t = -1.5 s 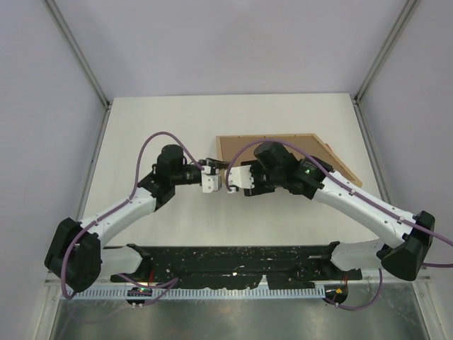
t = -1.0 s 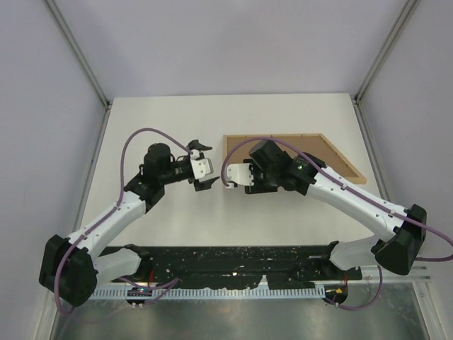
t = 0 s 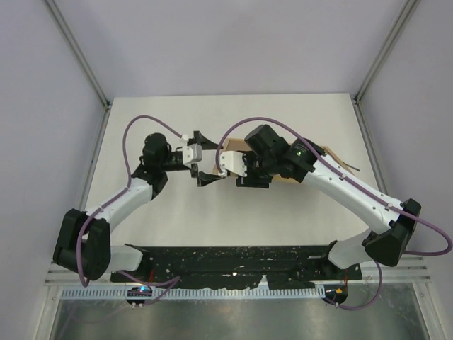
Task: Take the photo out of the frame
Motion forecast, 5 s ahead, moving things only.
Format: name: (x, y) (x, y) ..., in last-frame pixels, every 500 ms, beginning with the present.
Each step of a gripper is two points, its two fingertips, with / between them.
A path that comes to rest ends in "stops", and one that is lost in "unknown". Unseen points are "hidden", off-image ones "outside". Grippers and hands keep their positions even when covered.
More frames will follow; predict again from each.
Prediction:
wooden picture frame: (283, 160) (286, 160) (289, 160) (290, 160) (283, 154) (275, 138) (288, 140) (296, 146) (268, 170) (252, 173) (244, 168)
sunset landscape photo: hidden hidden hidden hidden hidden hidden hidden (289, 145) (265, 168) (251, 173) (243, 172)
cream mat border: hidden hidden hidden hidden hidden hidden hidden (294, 146) (267, 170) (251, 175) (244, 176)
clear plastic sheet: hidden hidden hidden hidden hidden hidden hidden (294, 146) (267, 170) (251, 175) (244, 176)
brown backing board: (283, 160) (286, 160) (289, 160) (290, 160) (283, 154) (273, 138) hidden hidden hidden (253, 178) (248, 179)
robot's left gripper: (223, 149)/(225, 176) (229, 154)/(229, 159) (230, 154)/(230, 159) (229, 155)/(229, 161) (208, 140)/(215, 166) (146, 139)/(166, 157) (146, 142)/(166, 160) (150, 146)/(168, 164) (159, 154)/(174, 172) (176, 161)/(191, 173) (179, 164)/(197, 174)
robot's right gripper: (252, 181)/(251, 166) (251, 167)/(252, 151) (259, 170)/(261, 144) (278, 165)/(279, 149) (270, 169)/(271, 154) (244, 122)/(251, 108) (274, 83)/(286, 77) (316, 106)/(320, 107) (299, 139)/(302, 141) (285, 149)/(289, 152) (283, 146)/(288, 149)

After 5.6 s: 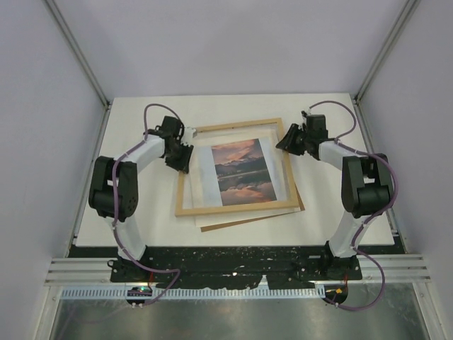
wooden picture frame: (237, 166) (210, 162) (180, 169) (167, 172) (165, 173) (161, 174) (156, 174) stops
robot's left gripper: (183, 171)/(187, 172) (155, 163)/(159, 164) (121, 178)/(127, 179) (107, 175)/(113, 175) (108, 172)/(114, 173) (106, 168)/(112, 169) (101, 171)/(106, 172) (95, 171)/(108, 172) (122, 154)/(140, 159) (184, 162)/(201, 168) (193, 168)/(210, 173)
robot's right gripper: (277, 147)/(282, 149) (249, 130)/(255, 131) (214, 149)/(220, 148) (196, 155)/(209, 151) (203, 165)/(217, 158) (212, 158)/(227, 153) (227, 152)/(243, 147) (240, 151)/(256, 146) (260, 138)/(276, 134) (291, 163)/(306, 168) (287, 165)/(300, 171)

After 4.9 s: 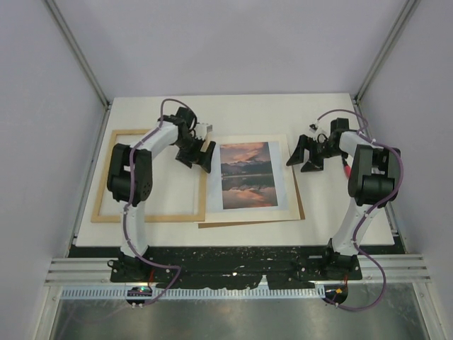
sunset landscape photo: (248, 175) (249, 175) (252, 177) (259, 178) stops
cream mat border: (247, 178) (248, 178) (251, 179) (257, 180) stops
clear plastic sheet: (247, 178) (248, 178) (251, 179) (257, 180) (261, 179) (268, 158) (264, 123) (250, 111) (232, 126) (204, 145) (177, 164)
brown backing board: (248, 180) (249, 180) (252, 181) (259, 182) stops
robot's left gripper: (192, 167)/(210, 171) (197, 169)/(215, 173) (200, 170)/(217, 173) (206, 172)/(222, 174) (208, 174)/(224, 176) (203, 173)/(221, 176) (191, 168)/(210, 175) (187, 168)/(206, 176) (141, 154)/(160, 153) (128, 182)/(146, 177) (131, 186)/(148, 180)
robot's right gripper: (287, 165)/(300, 171) (286, 167)/(298, 174) (290, 169)/(297, 175) (291, 165)/(293, 169) (294, 170)/(295, 171) (302, 130)/(303, 131) (280, 97)/(281, 97) (272, 83)/(271, 83) (263, 114)/(263, 114) (239, 160)/(239, 160) (230, 162)/(243, 164)

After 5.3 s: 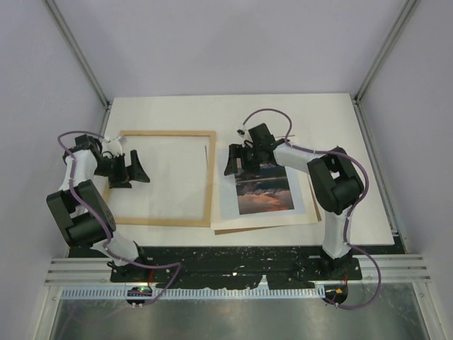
robot's left gripper: (132, 186)/(149, 180) (127, 180)/(146, 176) (154, 156)/(175, 163) (217, 142)/(232, 159) (226, 157)/(237, 174) (211, 169)/(224, 185) (205, 167)/(218, 183) (202, 160)/(215, 177) (210, 151)/(223, 169) (207, 151)/(220, 169) (195, 148)/(208, 166)
robot's right gripper: (225, 175)/(240, 174) (201, 182)/(216, 179) (246, 164)/(262, 159) (283, 189)/(300, 181) (294, 191)/(312, 180) (296, 184)/(315, 173) (301, 182)/(320, 172) (302, 182)/(322, 172) (302, 182)/(322, 173) (303, 184)/(323, 175) (305, 190)/(325, 180)

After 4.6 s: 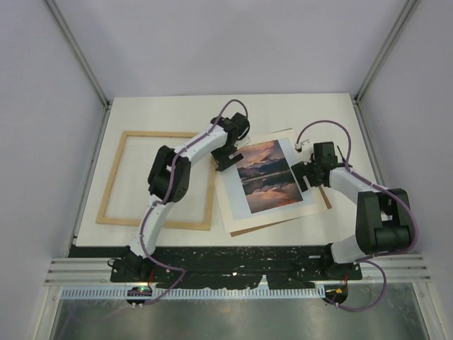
cream mat border: (266, 179) (267, 181) (268, 181) (268, 181) (268, 181) (264, 182) (260, 180) (256, 181) (250, 162) (239, 125) (221, 119)
robot's left gripper: (204, 151)/(217, 169) (194, 149)/(207, 166) (203, 151)/(216, 168) (202, 166)/(215, 184) (203, 170)/(215, 188) (205, 172)/(216, 190) (210, 175)/(221, 193) (211, 176)/(222, 194) (213, 176)/(225, 192) (177, 130)/(194, 143) (135, 149)/(154, 153)
robot's right gripper: (304, 186)/(323, 177) (306, 190)/(325, 181) (311, 171)/(331, 167) (310, 172)/(324, 176) (307, 167)/(317, 173) (302, 166)/(310, 172) (302, 160)/(302, 167) (298, 170)/(298, 172) (301, 163)/(301, 163) (286, 108)/(286, 108) (268, 81)/(268, 81)

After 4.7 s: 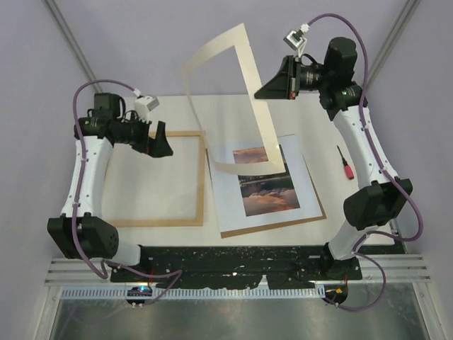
cream mat border: (234, 108) (209, 130) (184, 152) (168, 160) (164, 159) (164, 159) (164, 159) (164, 159) (164, 159) (162, 159) (160, 159)
robot's left gripper: (155, 144)/(172, 152) (121, 149)/(142, 152) (117, 166)/(139, 165) (120, 169)/(141, 169) (123, 170)/(143, 170) (161, 162)/(179, 174) (220, 167)/(231, 182) (220, 173)/(232, 190) (223, 180)/(235, 198) stops
robot's right gripper: (257, 94)/(257, 94) (260, 101)/(261, 101) (220, 161)/(222, 161) (201, 152)/(215, 152) (196, 157)/(209, 154) (255, 145)/(271, 132) (297, 133)/(312, 133) (296, 126)/(306, 130) (292, 132)/(301, 136) (288, 137)/(294, 142) (288, 138)/(292, 144)

